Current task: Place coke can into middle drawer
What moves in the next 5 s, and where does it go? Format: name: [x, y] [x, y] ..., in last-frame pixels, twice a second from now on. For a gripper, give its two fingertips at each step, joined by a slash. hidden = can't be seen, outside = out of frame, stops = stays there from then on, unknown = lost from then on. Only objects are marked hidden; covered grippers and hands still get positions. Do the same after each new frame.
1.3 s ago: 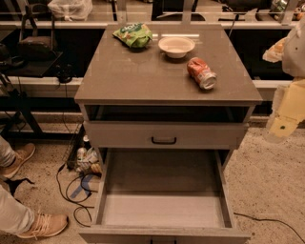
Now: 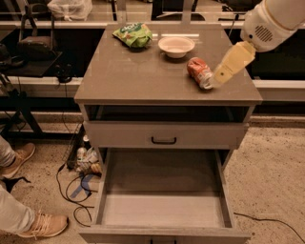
red coke can: [202, 73] [202, 73] [202, 73] [200, 74] [196, 77] [208, 75] [211, 88] [208, 101] [195, 127] [183, 147] [179, 150]
robot gripper: [211, 85]/[246, 31] [193, 76]/[225, 33] [179, 77]/[205, 42] [178, 82]/[197, 55] [186, 84]/[195, 68] [197, 83]/[206, 67] [199, 98]/[209, 80] [197, 110]/[207, 93] [184, 135]/[193, 119] [173, 154]/[182, 140] [169, 157]/[177, 142]

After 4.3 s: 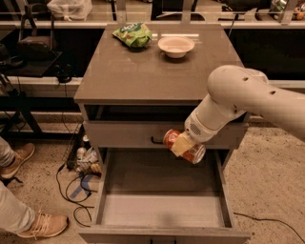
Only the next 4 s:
red coke can: [184, 146] [180, 149] [167, 155] [154, 164] [148, 175] [147, 183] [147, 192] [149, 196] [144, 206]
robot gripper: [175, 153]/[183, 139] [170, 156]/[179, 142] [158, 161]/[166, 148] [146, 168]/[154, 157] [140, 178]/[148, 168] [139, 185]/[148, 176] [139, 193]/[148, 183] [143, 193]/[155, 182] [146, 190]/[169, 174]

